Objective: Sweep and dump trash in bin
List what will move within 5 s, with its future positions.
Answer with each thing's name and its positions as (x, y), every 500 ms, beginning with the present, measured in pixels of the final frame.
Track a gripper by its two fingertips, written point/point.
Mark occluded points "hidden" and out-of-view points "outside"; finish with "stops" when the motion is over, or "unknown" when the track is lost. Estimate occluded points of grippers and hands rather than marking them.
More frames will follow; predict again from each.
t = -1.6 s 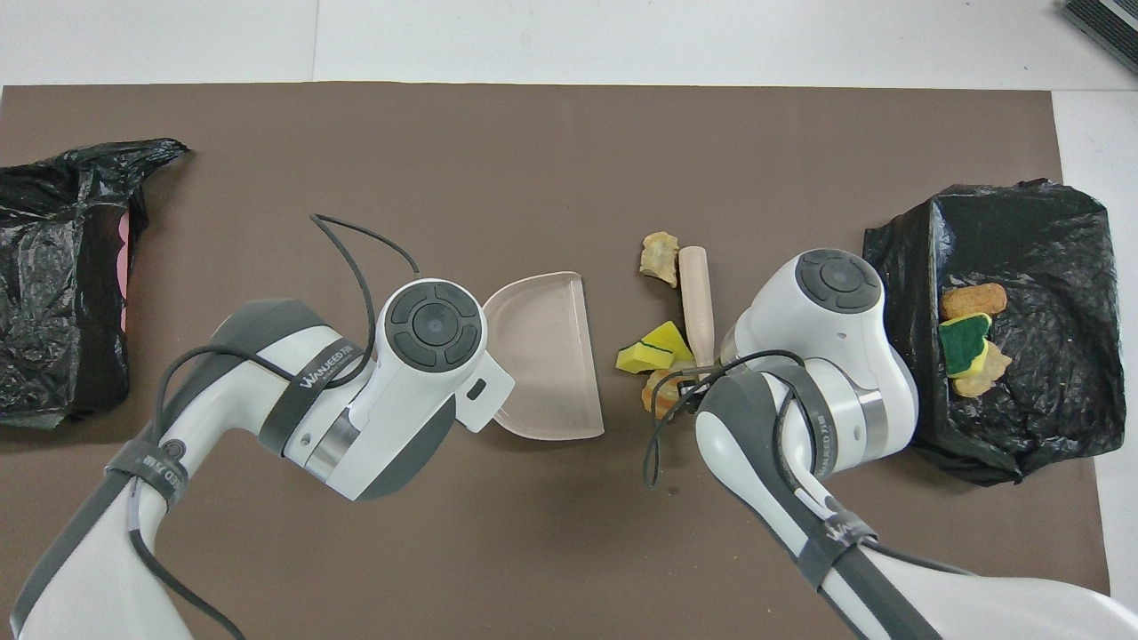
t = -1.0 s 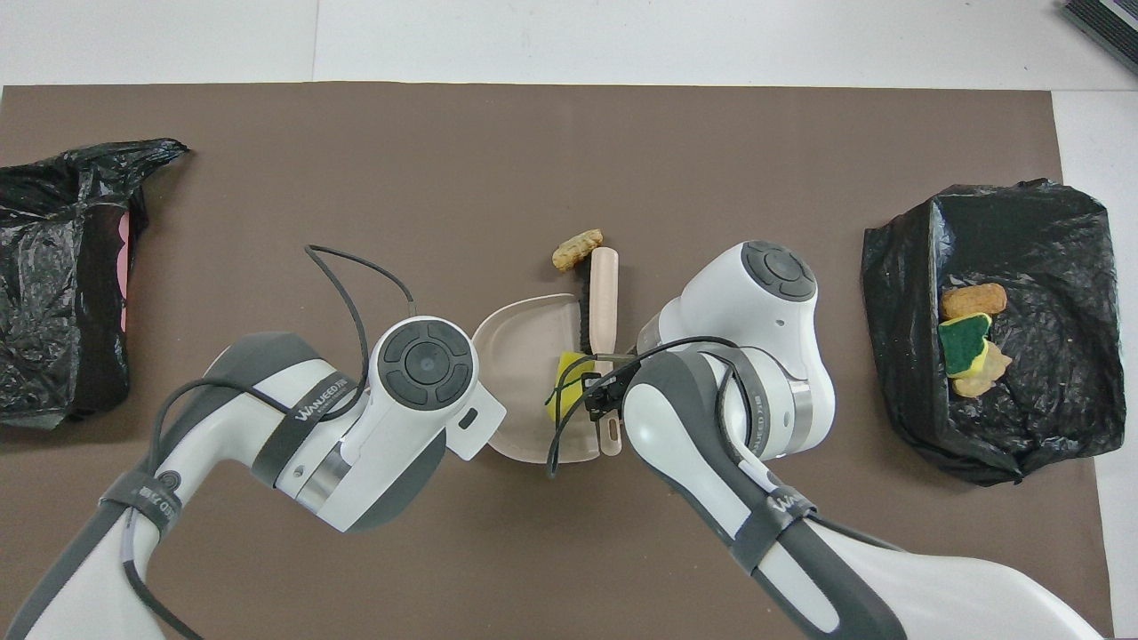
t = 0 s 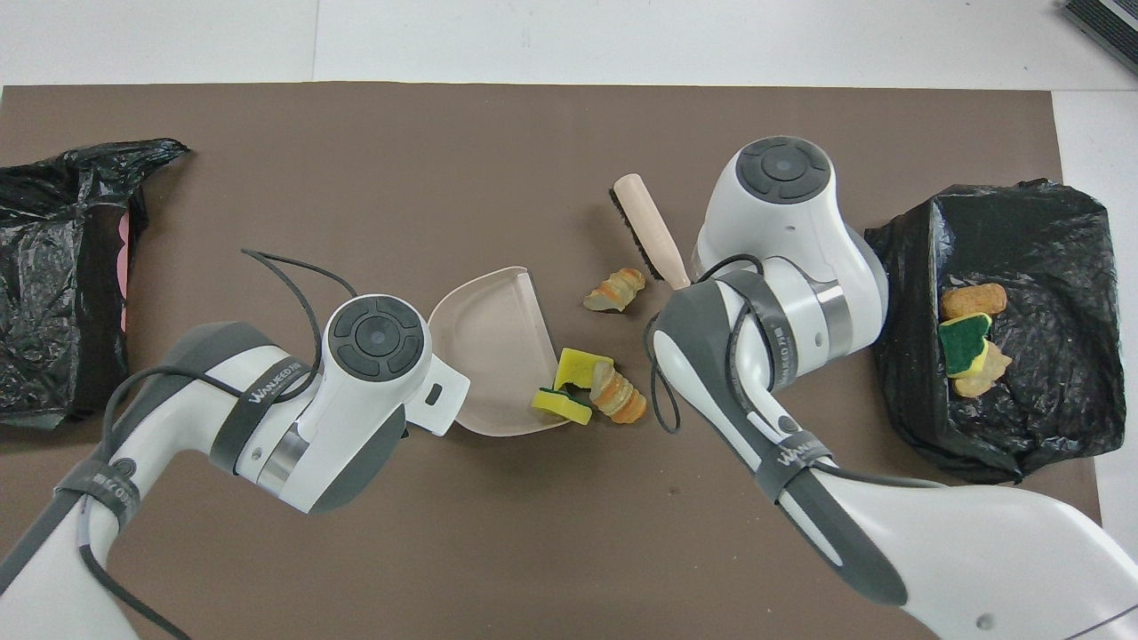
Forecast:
beige dustpan: (466, 357) (466, 357) (466, 357) (466, 359) (467, 362) (467, 364) (464, 364) (438, 359) (379, 334) (235, 296) (72, 269)
beige hand brush: (676, 270) (619, 314) (577, 338) (639, 366) (655, 428) (605, 435) (562, 411) (565, 400) (589, 466) (594, 500) (586, 519)
yellow sponge: (573, 384) (555, 391) (518, 395) (493, 396) (491, 400) (488, 397) (470, 370) (451, 366) (374, 341) (224, 309) (55, 293)
small croissant: (615, 290) (583, 332) (547, 360) (534, 367) (535, 372) (530, 371) (500, 349) (484, 343) (421, 320) (277, 281) (101, 252)
small croissant: (617, 395) (607, 400) (603, 405) (603, 408) (603, 410) (568, 406) (520, 388) (504, 386) (438, 367) (296, 331) (125, 306)
robot's left gripper: (383, 401)/(377, 379) (383, 402)/(376, 380) (383, 402)/(376, 380) (383, 402)/(376, 380) (381, 401)/(376, 379) (381, 401)/(376, 379) (378, 400)/(374, 378) (357, 390)/(353, 368) (285, 356)/(284, 332) (107, 328)/(103, 301) outside
robot's right gripper: (713, 322)/(696, 331) (660, 376)/(644, 385) (581, 411)/(564, 416) (676, 418)/(656, 417) (675, 517)/(655, 516) (613, 505)/(593, 504) (563, 480)/(544, 479) (570, 469)/(550, 468) (614, 537)/(592, 537) (593, 575)/(573, 573) (589, 586)/(569, 585)

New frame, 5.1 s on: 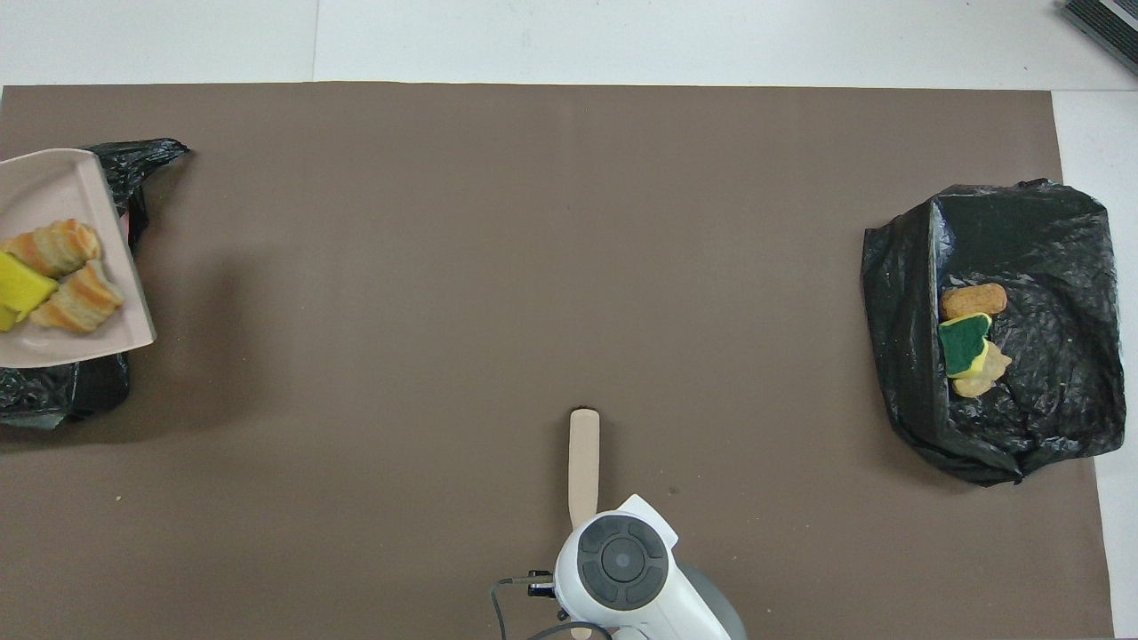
beige dustpan: (28, 263) hidden hidden hidden hidden hidden hidden (114, 222) (282, 191) (427, 172) (509, 181)
small croissant: (53, 245) hidden hidden (2, 244) (9, 252) (9, 252) (9, 252) (9, 252) hidden hidden (9, 252)
small croissant: (78, 300) hidden hidden (9, 325) (9, 325) (9, 325) (9, 325) (9, 325) (9, 325) hidden (9, 325)
robot's left gripper: outside outside outside outside outside outside outside outside (187, 272)/(165, 253) (402, 256)/(378, 248) (506, 258)/(483, 254)
robot's right gripper: (591, 586)/(568, 586) (625, 506)/(556, 501) (771, 370)/(694, 359) (997, 333)/(909, 327) (1096, 339)/(1004, 333) (1083, 338)/(991, 333) stops

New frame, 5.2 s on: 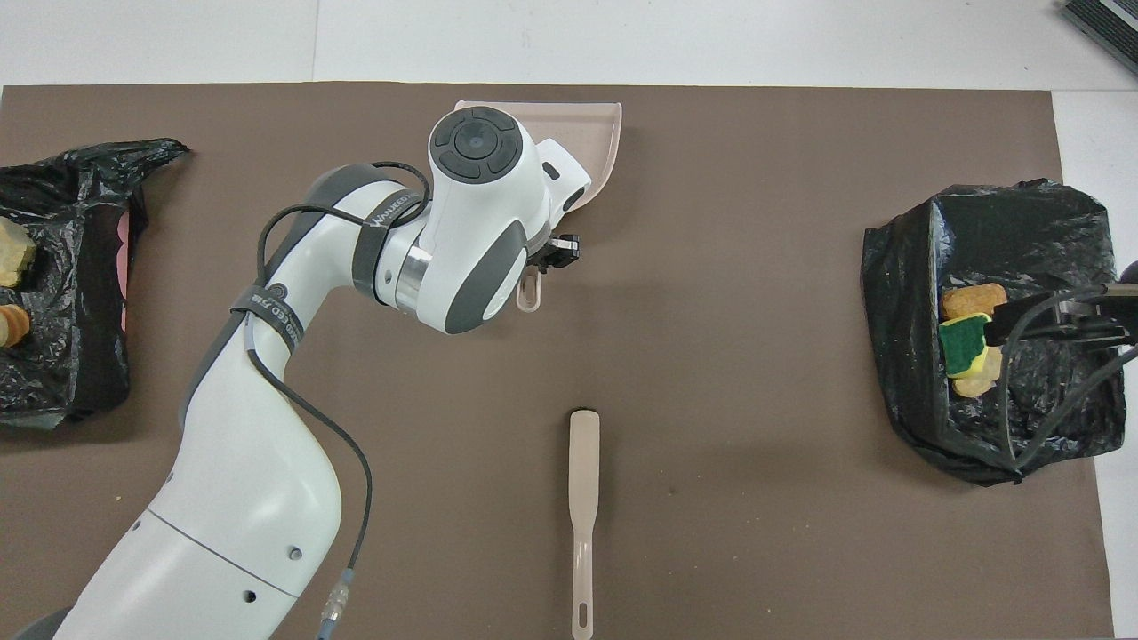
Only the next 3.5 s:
beige dustpan: (542, 185) (565, 200) (579, 213) stops
robot's left gripper: (540, 264)/(518, 263) (570, 278)/(548, 278) (584, 290)/(551, 289) (556, 276)/(488, 275) (422, 289)/(344, 288) (287, 292)/(199, 281) (134, 292)/(28, 279) (120, 289)/(14, 277)

